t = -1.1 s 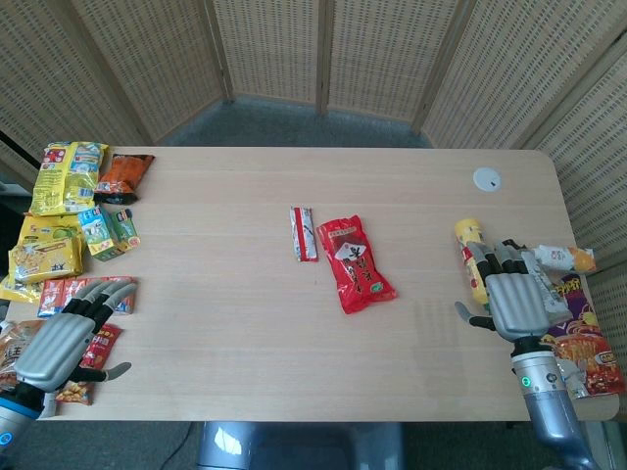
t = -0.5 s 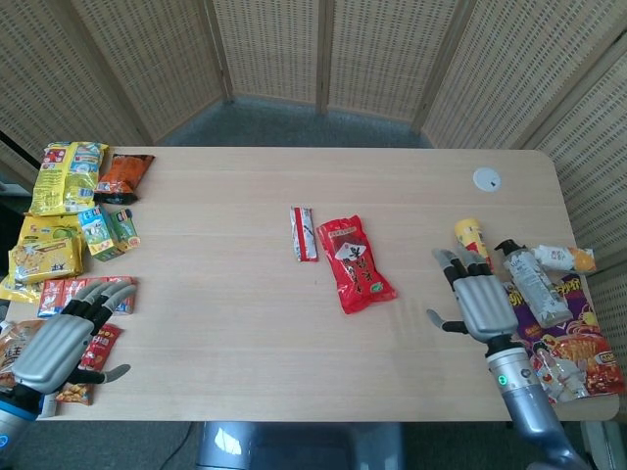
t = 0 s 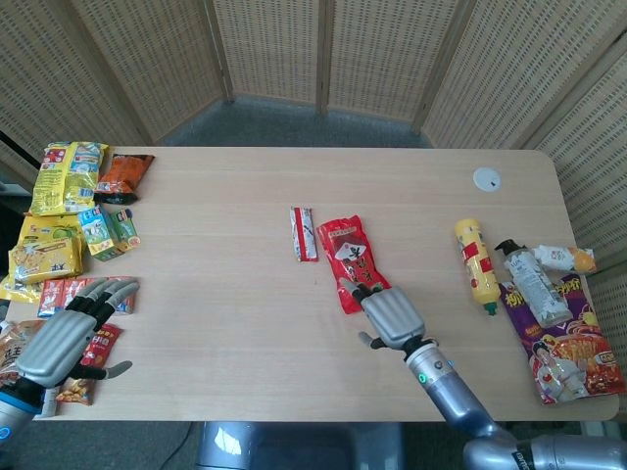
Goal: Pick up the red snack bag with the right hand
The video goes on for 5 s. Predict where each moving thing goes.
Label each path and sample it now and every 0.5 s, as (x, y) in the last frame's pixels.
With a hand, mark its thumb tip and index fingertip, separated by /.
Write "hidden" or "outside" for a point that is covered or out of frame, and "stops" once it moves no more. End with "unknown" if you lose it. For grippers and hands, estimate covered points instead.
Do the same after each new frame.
red snack bag: (355, 264) (355, 264) (355, 264) (363, 256) (378, 242) (383, 236) (383, 236) (383, 236) (383, 236) (383, 236) (384, 245)
left hand: (131, 362)/(138, 284) (124, 367)/(131, 288) (121, 371)/(126, 290) (121, 371)/(126, 291) (122, 370)/(128, 290) (123, 371)/(129, 290) (119, 377)/(123, 296) (110, 378)/(113, 295) (104, 377)/(105, 294) (102, 379)/(101, 295) (100, 377)/(98, 294)
right hand: (360, 334)/(340, 279) (327, 340)/(305, 290) (328, 327)/(310, 280) (349, 313)/(333, 267) (380, 297)/(366, 253) (390, 286)/(385, 246) (362, 273)/(367, 220) (359, 264)/(366, 214) (362, 257)/(367, 210) (373, 262)/(364, 211) (372, 258)/(360, 215)

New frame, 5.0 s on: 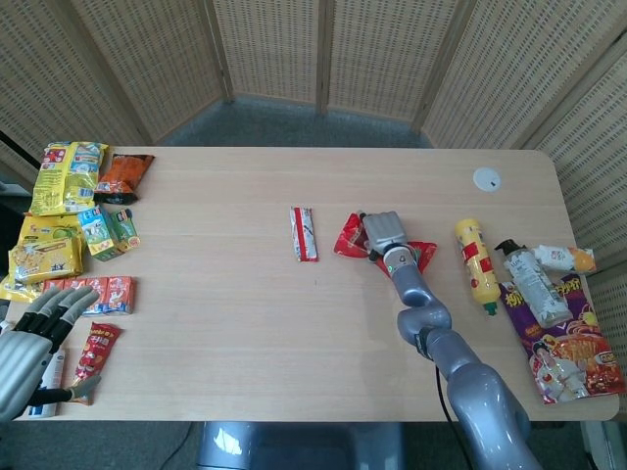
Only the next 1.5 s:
red snack bag: (384, 245) (378, 247) (363, 234) (353, 225)
left hand: (100, 377)/(98, 294) (103, 375)/(102, 293) (110, 388)/(110, 305) (110, 403)/(111, 318)
right hand: (372, 258)/(360, 215) (365, 248)/(355, 210) (351, 233)/(343, 188) (346, 222)/(338, 171)

